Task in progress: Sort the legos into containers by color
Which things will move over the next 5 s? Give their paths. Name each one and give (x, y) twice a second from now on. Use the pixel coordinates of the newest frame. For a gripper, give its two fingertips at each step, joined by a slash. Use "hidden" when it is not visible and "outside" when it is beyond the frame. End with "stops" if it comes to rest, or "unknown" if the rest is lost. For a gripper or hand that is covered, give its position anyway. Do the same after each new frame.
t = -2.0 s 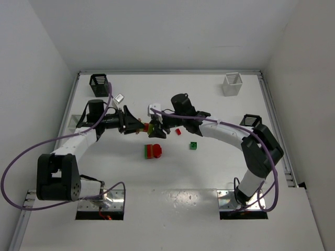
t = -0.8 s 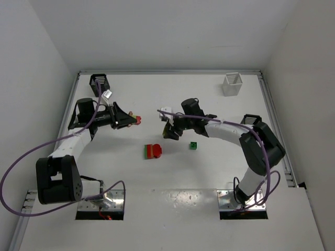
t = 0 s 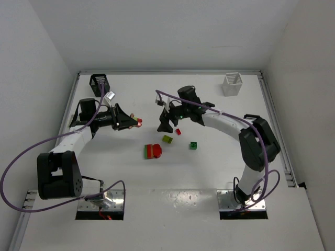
square red brick: (139, 122) (144, 123) (145, 124) (145, 124) (145, 123) (148, 127) (149, 128) (152, 131) (157, 135) (169, 136) (174, 140)
square lime green brick: (136, 121) (140, 122) (141, 123) (141, 123) (141, 123) (143, 127) (144, 127) (144, 128) (141, 128) (141, 129) (147, 132)
brown lego plate: (131, 121) (136, 122) (137, 123) (137, 123) (137, 122) (139, 126) (140, 127) (139, 127) (138, 128) (138, 129) (144, 132)
robot's left gripper: (136, 124)/(138, 122) (141, 126)/(142, 124) (142, 126)/(143, 124) (142, 126)/(143, 124) (141, 126)/(143, 123) (137, 124)/(138, 123) (137, 125)/(140, 122) (140, 128)/(143, 126) (137, 127)/(139, 125) (138, 128)/(140, 126) (144, 131)/(146, 130)
robot's right gripper: (157, 130)/(160, 118) (142, 129)/(143, 114) (141, 132)/(141, 117) (143, 129)/(144, 119) (143, 127)/(144, 121) (146, 131)/(147, 125) (147, 131)/(147, 125) (148, 133)/(148, 127) (158, 139)/(159, 133) (169, 138)/(170, 133) (160, 133)/(163, 123)

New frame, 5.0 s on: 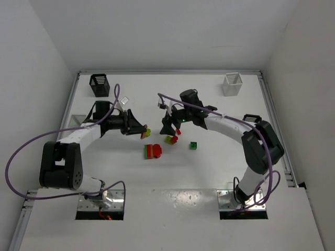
square red brick: (174, 140) (186, 150) stops
square lime green brick: (148, 132) (149, 132) (149, 129) (149, 128) (150, 131) (150, 132) (152, 133) (155, 135) (168, 133) (172, 130) (173, 129)
brown lego plate: (144, 132) (145, 131) (145, 129) (145, 128) (146, 131) (146, 131) (144, 130) (138, 128) (117, 93) (105, 83) (100, 74)
robot's left gripper: (144, 131)/(146, 130) (146, 131)/(148, 129) (145, 128)/(147, 127) (145, 128)/(148, 126) (146, 130)/(148, 129) (147, 130)/(148, 129) (147, 131)/(148, 129) (137, 127)/(140, 125) (115, 95)/(120, 94) (102, 81)/(106, 80) (93, 68)/(98, 67)
robot's right gripper: (160, 133)/(163, 122) (154, 142)/(153, 130) (151, 142)/(151, 130) (150, 139)/(152, 127) (154, 136)/(157, 124) (150, 137)/(151, 124) (148, 135)/(149, 129) (154, 137)/(155, 131) (168, 135)/(169, 130) (172, 132)/(173, 127) (173, 132)/(174, 127)

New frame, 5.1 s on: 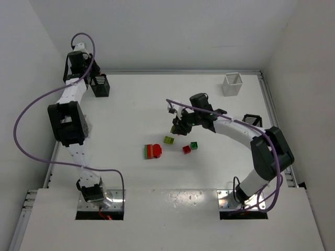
square lime green brick: (173, 129) (173, 130) (179, 124) hidden hidden (253, 123) (249, 130) hidden hidden hidden hidden
brown lego plate: (99, 73) (103, 81) hidden hidden hidden hidden hidden hidden hidden hidden hidden
robot's left gripper: (94, 69)/(98, 68) (90, 76)/(101, 72) (91, 70)/(103, 66) (112, 86)/(128, 90) (128, 96)/(144, 102) (126, 102)/(141, 109) (126, 104)/(141, 111) (123, 108)/(138, 115) (120, 108)/(135, 114) stops
robot's right gripper: (173, 132)/(174, 127) (173, 132)/(174, 127) (182, 123)/(185, 119) (224, 114)/(229, 112) (252, 118)/(258, 117) (252, 121)/(259, 120) (249, 116)/(258, 115) (206, 140)/(208, 133) (193, 155)/(189, 143) (188, 157)/(183, 146) (185, 144)/(185, 139)

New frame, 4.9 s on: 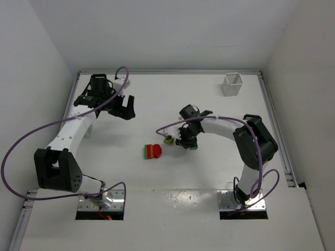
robot's left gripper: (120, 109)/(135, 115) (120, 108)/(135, 113) (120, 108)/(135, 113) (121, 109)/(135, 114) (119, 106)/(134, 112) (173, 120)/(181, 135) (191, 141)/(196, 157) (194, 137)/(199, 151) (193, 141)/(197, 150) (194, 144)/(195, 150) (157, 103)/(161, 107)
robot's right gripper: (185, 147)/(185, 142) (212, 78)/(216, 75) (232, 69)/(237, 68) (232, 71)/(239, 70) (225, 86)/(233, 83) (231, 99)/(240, 97) (235, 108)/(245, 110) (236, 108)/(246, 110) (238, 108)/(248, 110) (238, 109)/(248, 111) (226, 111)/(236, 111)

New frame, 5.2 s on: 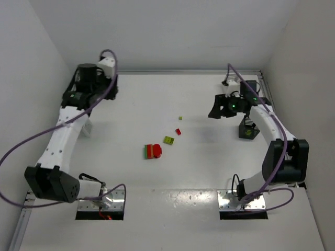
wide lime green brick: (169, 140) (169, 140) (169, 140) (169, 140) (169, 140) (169, 140) (169, 140) (169, 140) hidden hidden (252, 123)
dark green brick: hidden (69, 123) (73, 122) (79, 123) (81, 126) (81, 126) (81, 126) (81, 126) (81, 126) hidden hidden
robot's left gripper: (112, 88)/(119, 91) (69, 118)/(76, 117) (67, 118)/(74, 117) (71, 117)/(79, 117) (75, 106)/(88, 107) (81, 101)/(95, 102) (80, 100)/(95, 102) (84, 98)/(100, 101) (111, 96)/(126, 102) (118, 96)/(133, 102) (139, 103)/(153, 111)
robot's right gripper: (209, 116)/(218, 114) (180, 118)/(188, 112) (176, 122)/(184, 115) (176, 125)/(184, 117) (179, 137)/(185, 128) (166, 144)/(171, 133) (168, 144)/(172, 134) (171, 132)/(174, 127) (236, 105)/(241, 103) (249, 118)/(254, 118) (251, 121)/(257, 120)

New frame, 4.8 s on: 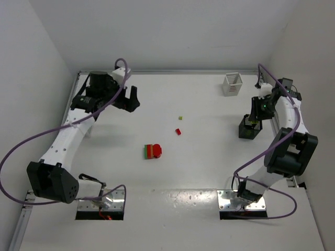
wide lime green brick: (253, 121) (249, 125) (248, 127) (248, 127) hidden hidden hidden hidden (248, 127) stops
small red brick: (178, 132) (178, 132) (178, 132) (178, 132) (178, 132) (178, 132) hidden hidden (254, 116) (247, 95) (236, 81)
robot's left gripper: (125, 97)/(140, 104) (149, 110)/(161, 119) (160, 114)/(170, 121) (168, 109)/(178, 116) (129, 88)/(143, 90) (124, 90)/(139, 91) (124, 90)/(139, 91) (135, 99)/(149, 102) stops
robot's right gripper: (250, 120)/(256, 120) (249, 123)/(258, 122) (224, 116)/(232, 114) (218, 123)/(225, 120) (180, 133)/(187, 129) (174, 132)/(181, 128) (178, 131)/(180, 130) (233, 106)/(236, 106) (252, 120)/(254, 120) (249, 88)/(251, 87) (233, 74)/(235, 74)

